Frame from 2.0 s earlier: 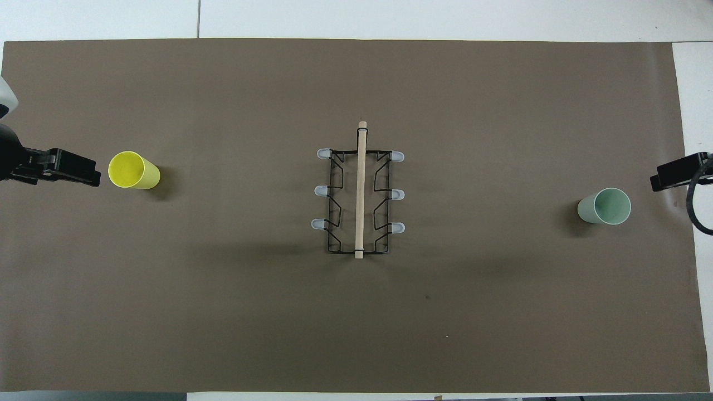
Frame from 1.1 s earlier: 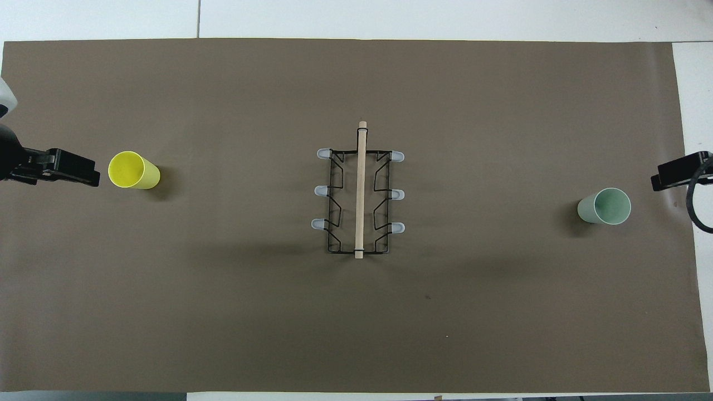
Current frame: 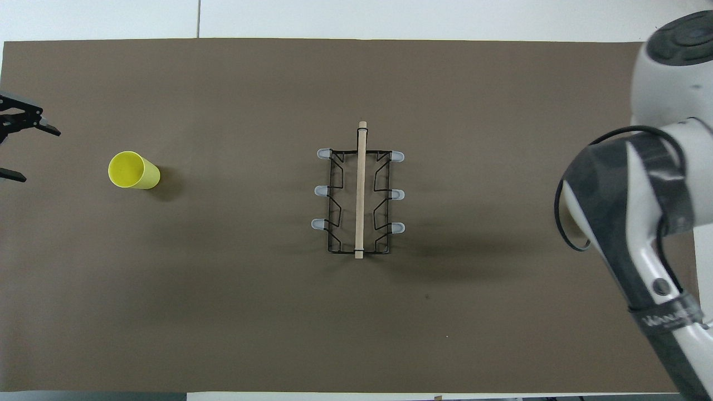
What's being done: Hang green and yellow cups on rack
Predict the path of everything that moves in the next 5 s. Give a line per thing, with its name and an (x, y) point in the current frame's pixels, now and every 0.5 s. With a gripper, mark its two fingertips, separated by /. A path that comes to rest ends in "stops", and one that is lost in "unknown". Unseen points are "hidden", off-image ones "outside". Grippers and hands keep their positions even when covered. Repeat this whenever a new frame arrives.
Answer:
yellow cup: (134, 170) (134, 170) (134, 170) (135, 170) (141, 166) (143, 165) (151, 160) (140, 147) (136, 152) (215, 183) hidden
pale green cup: hidden (605, 207) (605, 207) (605, 207) (605, 207) (607, 206) (610, 204) (619, 202) (643, 186) hidden hidden
robot's left gripper: (50, 130)/(20, 174) (58, 124)/(53, 168) (91, 141)/(98, 178) (120, 148)/(129, 184) (136, 147)/(144, 183) (141, 147)/(148, 184) (157, 148)/(161, 181) (147, 136)/(151, 163) (139, 133)/(135, 164) (212, 160)/(195, 188) (264, 171)/(247, 199)
robot's right gripper: (696, 182)/(643, 218) (635, 172)/(627, 221) (561, 178)/(570, 220) (562, 191)/(574, 230) (570, 187)/(582, 225) (583, 182)/(595, 220) (598, 183)/(609, 221) (617, 191)/(621, 218) (637, 167)/(632, 196) (690, 169)/(669, 195) (652, 177)/(630, 200)

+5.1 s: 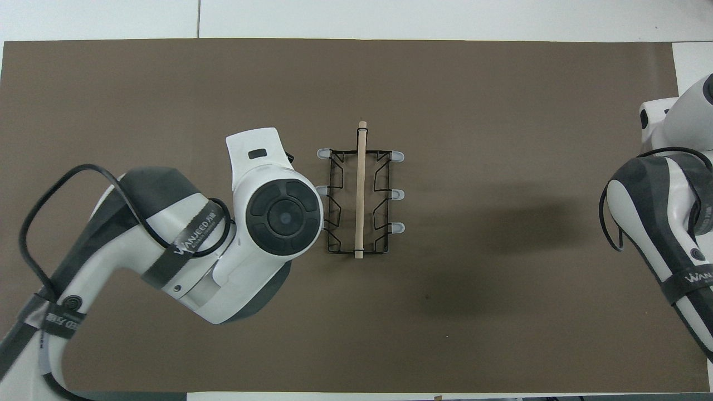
yellow cup: hidden (294, 211) (307, 222) (316, 225) (321, 225) stops
pale green cup: hidden (582, 207) (555, 204) (521, 198) (452, 202) (416, 214) (404, 222) (393, 229) stops
robot's left gripper: (267, 172)/(250, 200) (285, 190)/(267, 216) (305, 202)/(287, 229) (314, 203)/(294, 234) (302, 197)/(267, 232) (235, 178)/(187, 197) (145, 163)/(94, 172) (89, 168)/(32, 172) (55, 172)/outside (57, 178)/outside (58, 178)/outside
robot's right gripper: (647, 180)/(626, 203) (595, 200)/(578, 224) (540, 193)/(535, 217) (514, 184)/(515, 209) (429, 179)/(422, 208) (410, 195)/(398, 224) (393, 206)/(382, 234) (386, 212)/(375, 239) (392, 213)/(377, 248) (436, 203)/(424, 240) (525, 186)/(521, 221)

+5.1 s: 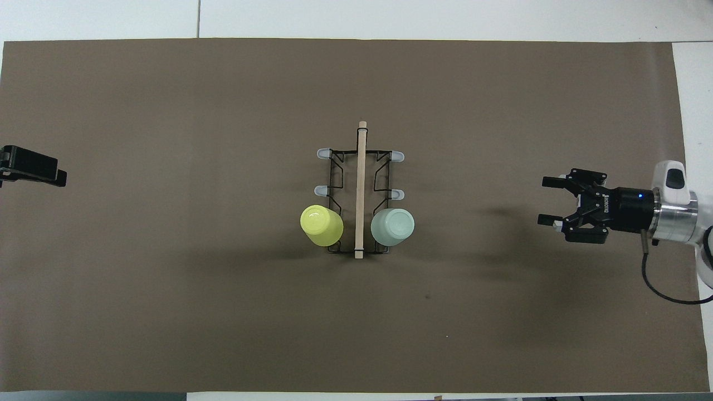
robot's right gripper: (542, 182)/(538, 217) (580, 165)/(572, 200) (616, 152)/(599, 185) (675, 184)/(638, 202) (705, 201)/(654, 207) (710, 188)/(651, 188) (701, 187)/(641, 187) (706, 187)/(646, 186) (703, 180)/(640, 181) (712, 187)/(647, 188) outside/(651, 177)

